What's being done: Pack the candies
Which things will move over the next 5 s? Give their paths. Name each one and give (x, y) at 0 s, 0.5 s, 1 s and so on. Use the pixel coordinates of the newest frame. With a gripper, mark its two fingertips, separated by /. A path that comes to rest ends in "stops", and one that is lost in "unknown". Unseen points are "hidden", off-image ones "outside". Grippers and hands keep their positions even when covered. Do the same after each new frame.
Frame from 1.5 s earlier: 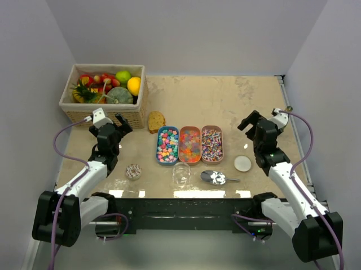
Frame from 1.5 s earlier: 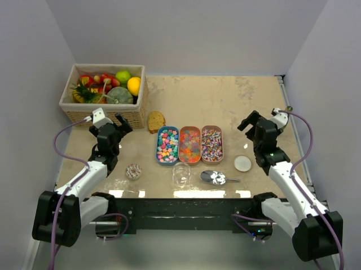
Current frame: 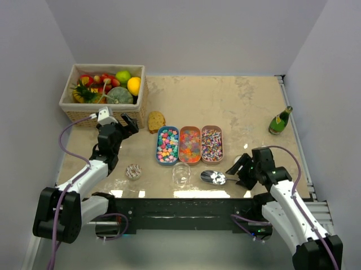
metal scoop: (217, 178) (217, 179) (218, 180) (223, 179) (225, 159) (211, 150) (208, 143) (206, 141) (210, 143) (207, 140) (207, 139)
robot's left gripper: (119, 126)/(135, 120) (119, 126)/(135, 120) (123, 127)/(139, 122) (127, 128)/(143, 124) (155, 127)/(168, 131) (193, 141)/(200, 153) (200, 142)/(208, 150) (203, 142)/(204, 143) (207, 145)/(208, 146) stops
robot's right gripper: (227, 172)/(236, 182) (225, 171)/(232, 181) (226, 171)/(228, 174) (226, 171)/(227, 172) (234, 139)/(234, 139) (213, 130)/(214, 130) (211, 126)/(211, 127) (212, 126)/(218, 129) (210, 132)/(218, 132) (212, 131)/(218, 130) (211, 129)/(216, 128)

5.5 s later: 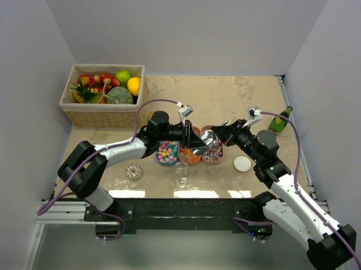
metal scoop: (207, 140) (207, 140) (203, 137) (200, 131) (198, 132) (196, 135) (193, 139) (190, 142) (190, 143) (191, 143) (193, 142)
robot's left gripper: (206, 145)/(207, 146) (188, 134)/(198, 139) (166, 136)/(181, 138) (163, 137)/(178, 139) (166, 139)/(177, 141) (169, 141)/(178, 142) (171, 142)/(179, 143) (171, 140)/(180, 142) (170, 136)/(179, 138) stops
robot's right gripper: (213, 127)/(214, 127) (213, 127)/(214, 127) (205, 121)/(207, 121) (200, 119)/(201, 118) (197, 120)/(199, 120) (195, 124)/(197, 124) (193, 128)/(194, 127) (191, 132)/(192, 132) (193, 133)/(194, 133) (195, 133)/(196, 133) (199, 132)/(200, 133)

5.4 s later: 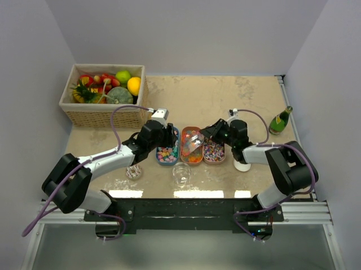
metal scoop: (195, 142) (199, 140) (201, 142) (199, 145) (198, 151) (193, 159) (193, 159) (192, 158) (193, 157) (193, 155) (195, 148)
robot's right gripper: (201, 130)/(202, 131) (206, 129)/(207, 129) (208, 131)/(208, 132) (204, 130)/(205, 131) (202, 137)/(203, 137) (195, 145)/(196, 145) (195, 143)/(196, 143) (195, 143)/(196, 143) (194, 142)/(196, 142) (194, 141)/(195, 141) (199, 127)/(200, 127)

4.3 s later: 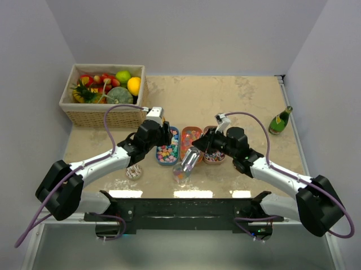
metal scoop: (192, 157) (195, 151) (196, 142) (197, 132) (194, 131) (191, 139) (193, 142) (194, 144) (198, 142) (203, 140) (201, 142)
robot's left gripper: (161, 134)/(172, 135) (161, 133)/(172, 135) (164, 139)/(175, 141) (173, 140)/(182, 143) (175, 142)/(181, 143) (175, 141)/(181, 143) (174, 141)/(179, 143) (173, 137)/(179, 138) (170, 136)/(177, 137) (168, 135)/(176, 136) (166, 135)/(174, 137)
robot's right gripper: (193, 142)/(194, 142) (196, 137)/(197, 137) (201, 118)/(203, 118) (201, 119)/(202, 119) (196, 121)/(197, 121) (194, 127)/(196, 127) (198, 130)/(199, 131) (199, 133)/(200, 133) (205, 129)/(206, 130) (211, 129)/(212, 130) (208, 129)/(209, 130)

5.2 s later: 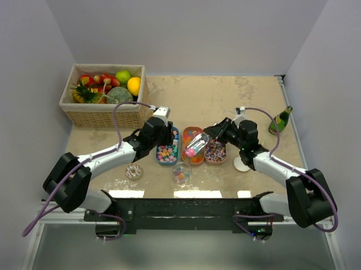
metal scoop: (199, 143) (194, 155) (193, 158) (194, 153) (188, 143) (177, 130) (174, 129) (172, 131) (170, 135) (168, 139) (167, 143)
robot's left gripper: (166, 135)/(174, 136) (164, 134)/(173, 135) (164, 134)/(172, 135) (161, 132)/(171, 134) (155, 137)/(166, 138) (150, 143)/(158, 143) (152, 147)/(158, 147) (156, 148)/(158, 148) (156, 148)/(157, 148) stops
robot's right gripper: (205, 129)/(206, 130) (197, 139)/(198, 139) (195, 143)/(196, 143) (196, 139)/(197, 138) (193, 127)/(194, 127) (175, 114)/(176, 114) (172, 116)/(173, 115) (170, 120)/(171, 120) (169, 125)/(170, 125) (167, 129)/(168, 129) (165, 132)/(166, 132)

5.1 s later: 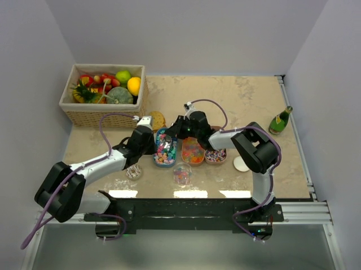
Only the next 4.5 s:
metal scoop: (166, 143) (168, 143) (169, 142) (170, 141) (171, 140) (174, 139) (178, 141) (185, 144) (190, 148) (193, 150)
robot's right gripper: (166, 132)/(167, 132) (169, 132)/(170, 132) (172, 129)/(173, 129) (173, 127)/(174, 128) (175, 126)/(175, 127) (177, 123)/(177, 123) (183, 124)/(184, 125) (189, 129)/(189, 130) (194, 132)/(195, 133) (194, 134)/(195, 134)

